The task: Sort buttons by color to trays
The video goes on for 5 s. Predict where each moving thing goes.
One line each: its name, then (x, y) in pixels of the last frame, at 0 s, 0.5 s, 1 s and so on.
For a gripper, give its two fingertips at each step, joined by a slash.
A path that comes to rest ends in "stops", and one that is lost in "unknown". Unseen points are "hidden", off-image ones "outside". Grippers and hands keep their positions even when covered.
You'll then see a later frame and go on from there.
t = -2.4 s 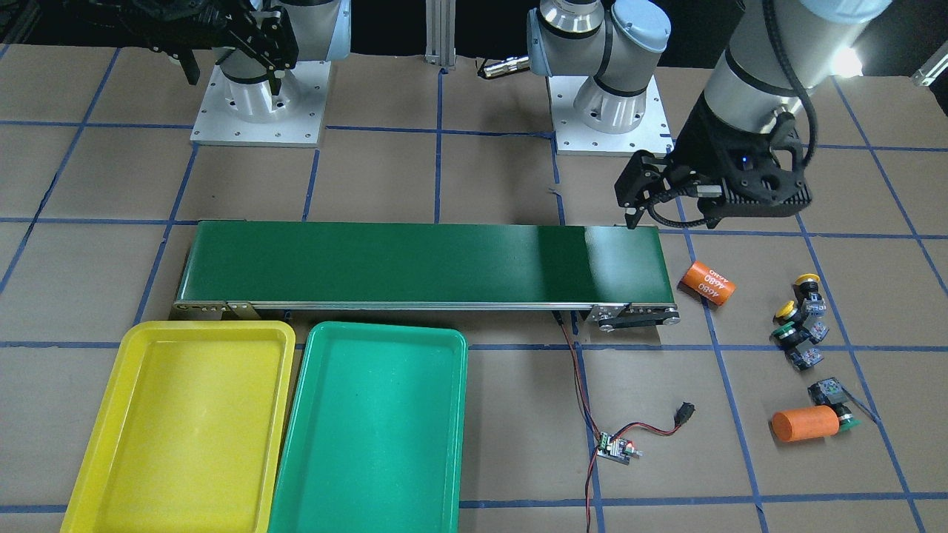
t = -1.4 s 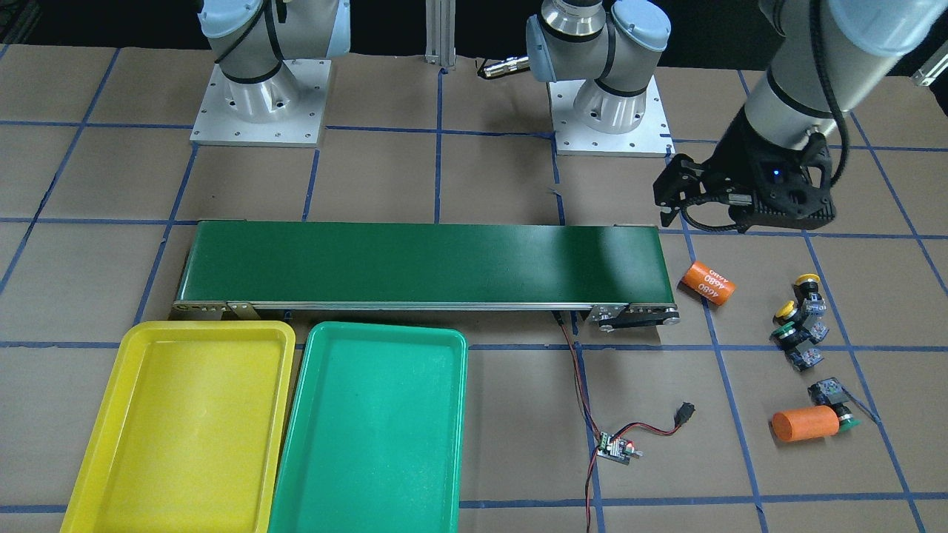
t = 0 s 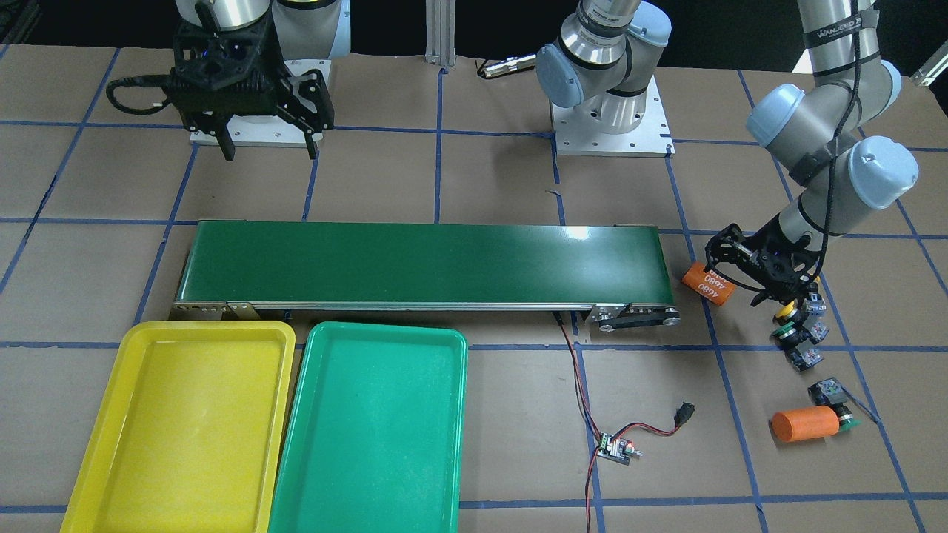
orange cylinder with white lettering: (708, 281) (707, 281) (707, 281) (712, 281) (725, 281) (716, 263) (683, 256) (641, 259) (612, 260) (603, 259) (594, 259)
robot's left gripper: (748, 301)/(705, 271) (734, 297)/(692, 269) (725, 293)/(685, 266) (723, 293)/(683, 265) (737, 292)/(697, 269) (746, 267)/(700, 257) (679, 252)/(634, 252) (646, 254)/(600, 256) (680, 252)/(629, 254) (774, 270)/(727, 271) (833, 290)/(786, 288)
robot's right gripper: (310, 155)/(236, 156) (310, 89)/(239, 90) (288, 95)/(214, 93) (305, 140)/(235, 142) (290, 157)/(218, 157) (263, 165)/(188, 162) (262, 166)/(186, 163) (258, 181)/(180, 179) (256, 186)/(177, 184) stops

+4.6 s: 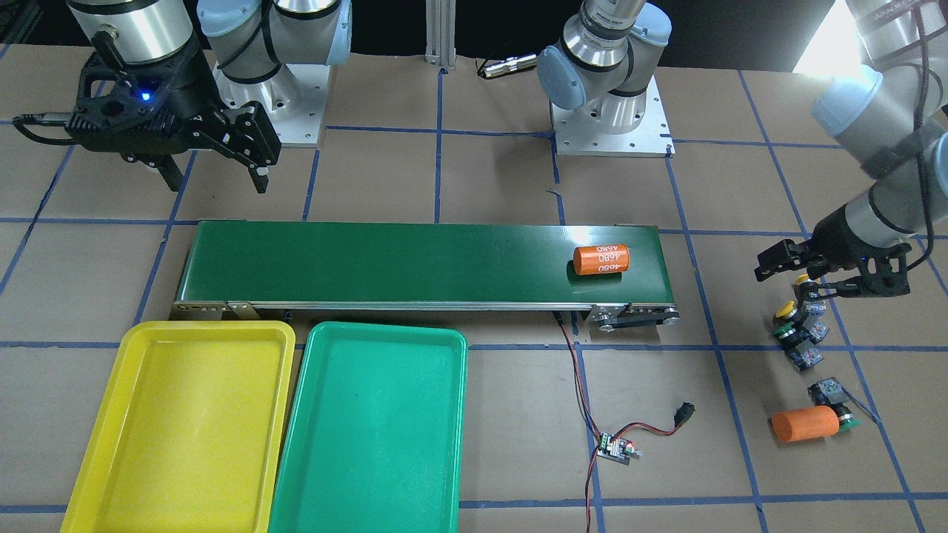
orange cylinder with white lettering: (600, 259) (592, 259) (585, 259) (577, 259) (568, 259) (559, 259) (550, 259) (540, 259) (531, 259) (522, 259) (514, 259)
yellow push button: (809, 293) (809, 293) (809, 293) (806, 290) (799, 285) (793, 279) (695, 270) (634, 265) (612, 262) (598, 260) (588, 260)
robot's left gripper: (800, 275)/(753, 276) (834, 294)/(786, 291) (834, 302)/(789, 293) (835, 311)/(793, 302) (822, 307)/(805, 303) (796, 286)/(778, 283) (690, 275)/(672, 273) (634, 266)/(617, 265) (630, 263)/(602, 262) (673, 264)/(621, 263) (766, 281)/(715, 278)
robot's right gripper: (261, 188)/(183, 186) (262, 188)/(184, 186) (262, 188)/(185, 186) (262, 188)/(185, 186) (264, 189)/(187, 187) (265, 196)/(190, 195) (269, 197)/(194, 196) (272, 195)/(197, 195) (277, 197)/(205, 195) stops

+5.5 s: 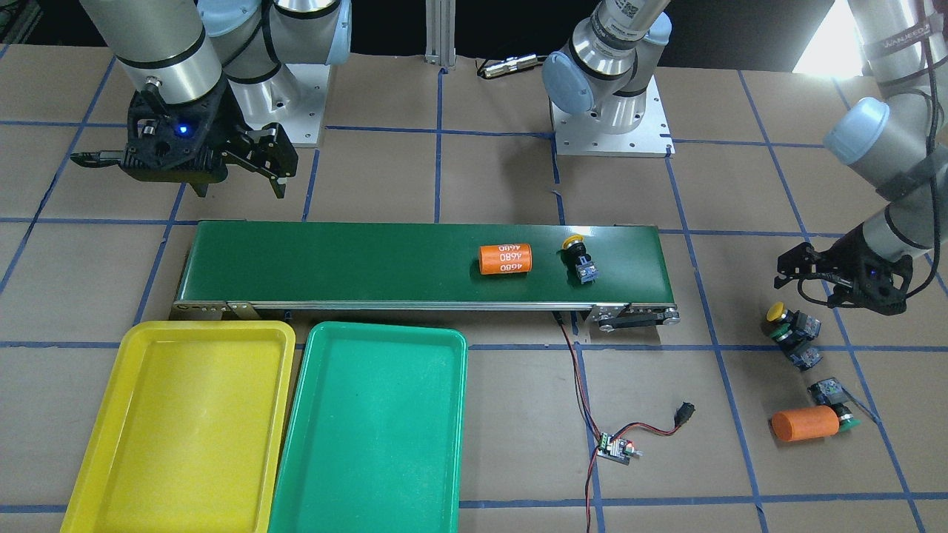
orange cylinder with white lettering: (505, 259) (495, 259) (484, 259) (474, 259) (463, 258) (452, 258) (441, 258) (430, 258) (419, 258) (409, 258) (398, 258)
yellow push button: (579, 259) (569, 258) (559, 258) (549, 258) (539, 258) (528, 258) (517, 258) (507, 258) (498, 258) (487, 258) (477, 258)
yellow push button: (794, 320) (794, 320) (794, 320) (795, 320) (798, 322) (788, 316) (735, 283) (681, 266) (628, 262) (597, 262) (584, 264)
robot's left gripper: (823, 304)/(775, 286) (818, 324)/(774, 297) (813, 330)/(770, 302) (824, 335)/(779, 309) (822, 336)/(777, 311) (818, 326)/(780, 306) (773, 287)/(732, 273) (677, 261)/(635, 256) (629, 252)/(590, 256) (632, 252)/(582, 256) (691, 278)/(638, 280)

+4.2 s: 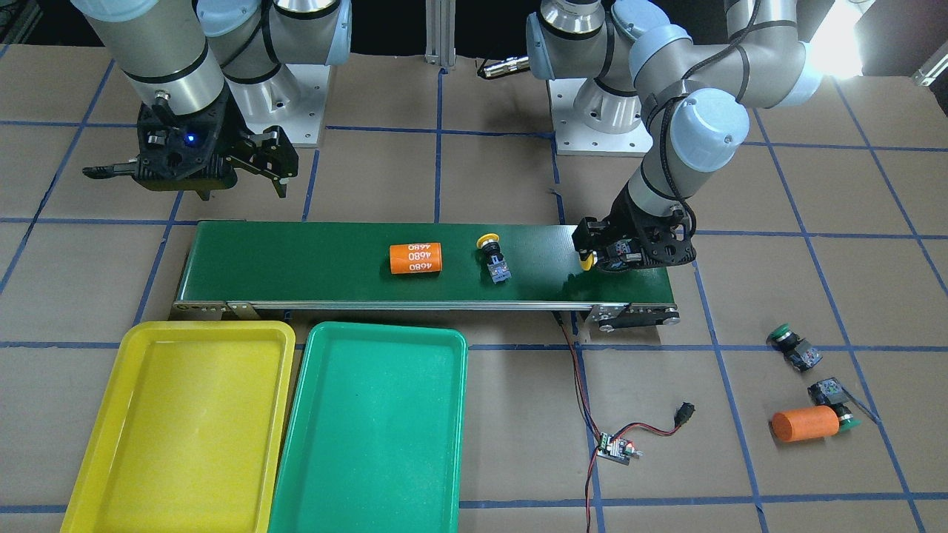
orange cylinder with white lettering: (415, 258) (404, 258) (393, 258) (382, 258) (371, 258) (361, 258) (350, 258) (340, 257) (329, 257) (318, 256) (308, 256)
yellow push button: (493, 258) (483, 258) (472, 258) (461, 258) (450, 258) (441, 258) (430, 258) (420, 258) (410, 258) (400, 258) (389, 258)
yellow push button: (604, 261) (591, 263) (579, 264) (568, 264) (558, 264) (547, 264) (538, 264) (528, 263) (518, 263) (508, 262) (498, 262)
robot's left gripper: (626, 251)/(583, 255) (642, 257)/(592, 261) (741, 298)/(688, 294) (811, 338)/(759, 313) (827, 349)/(784, 313) (822, 357)/(781, 320) (826, 363)/(785, 326) (824, 367)/(783, 329) (835, 370)/(792, 333) (829, 368)/(786, 332) (824, 367)/(781, 333)

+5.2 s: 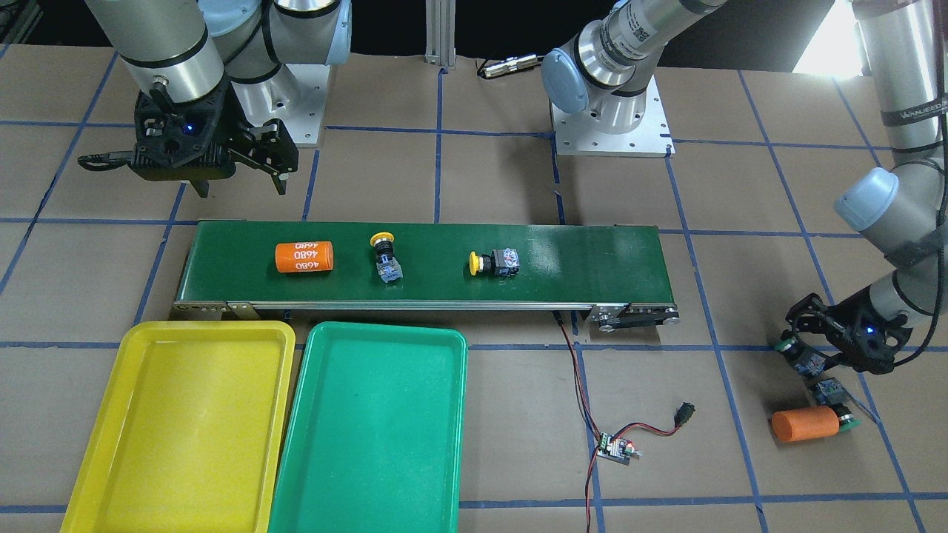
orange cylinder with white lettering: (304, 256) (293, 256) (283, 256) (272, 256) (261, 256) (250, 256) (240, 256) (231, 256) (222, 256) (213, 255) (198, 258)
yellow push button: (385, 258) (375, 258) (364, 258) (354, 256) (344, 257) (335, 257) (313, 264) (271, 282) (235, 304) (244, 354) (249, 382)
yellow push button: (493, 262) (484, 262) (474, 262) (463, 262) (453, 262) (443, 262) (433, 262) (423, 262) (414, 262) (404, 262) (394, 262)
green push button: (800, 354) (776, 322) (731, 291) (652, 270) (619, 266) (591, 264) (570, 262) (560, 261) (550, 261) (540, 261) (531, 261)
robot's left gripper: (821, 366)/(781, 337) (800, 337)/(764, 314) (747, 290)/(707, 278) (667, 263)/(627, 264) (616, 251)/(577, 258) (609, 250)/(561, 260) (664, 281)/(611, 288) (790, 360)/(733, 368) (836, 410)/(783, 420) (847, 420)/(795, 426) (840, 426)/(790, 430)
robot's right gripper: (280, 189)/(210, 191) (291, 183)/(221, 187) (302, 186)/(233, 191) (332, 220)/(271, 222) (357, 237)/(301, 241) (362, 248)/(308, 253) (345, 257)/(317, 261) (327, 265)/(307, 267) (242, 305)/(218, 304) (235, 366)/(212, 366) (265, 382)/(244, 383)

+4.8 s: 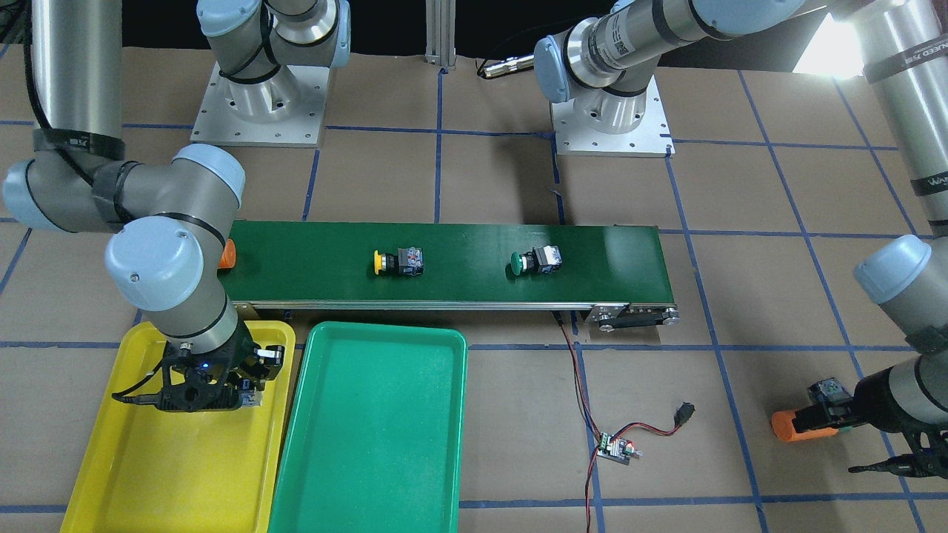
orange cylinder with white lettering: (207, 255) (185, 262) (163, 269) (145, 276) (131, 283) stops
yellow push button: (398, 262) (388, 262) (379, 262) (369, 262) (359, 262) (350, 262) (340, 261) (331, 261) (320, 262) (301, 274) (247, 309)
green push button: (535, 261) (526, 261) (517, 261) (508, 261) (498, 261) (489, 261) (480, 261) (470, 261) (461, 261) (452, 261) (442, 261)
plain orange cylinder: (804, 425) (804, 425) (804, 425) (804, 424) (803, 422) (746, 371) (674, 307) (612, 258) (584, 259) (575, 259) (565, 259)
robot's left gripper: (847, 422)/(795, 427) (832, 426)/(783, 429) (840, 424)/(790, 428) (832, 422)/(783, 426) (825, 421)/(780, 424) (794, 379)/(745, 377) (693, 286)/(643, 278) (631, 255)/(584, 249) (617, 254)/(565, 250) (676, 284)/(622, 285) (803, 346)/(746, 345)
robot's right gripper: (258, 381)/(236, 382) (270, 378)/(231, 379) (277, 294)/(214, 311) (283, 221)/(245, 259) (274, 221)/(263, 264) (278, 237)/(272, 281) (303, 234)/(296, 277) (322, 235)/(315, 276) (315, 247)/(309, 279) (291, 270)/(287, 285) (189, 311)/(179, 328)

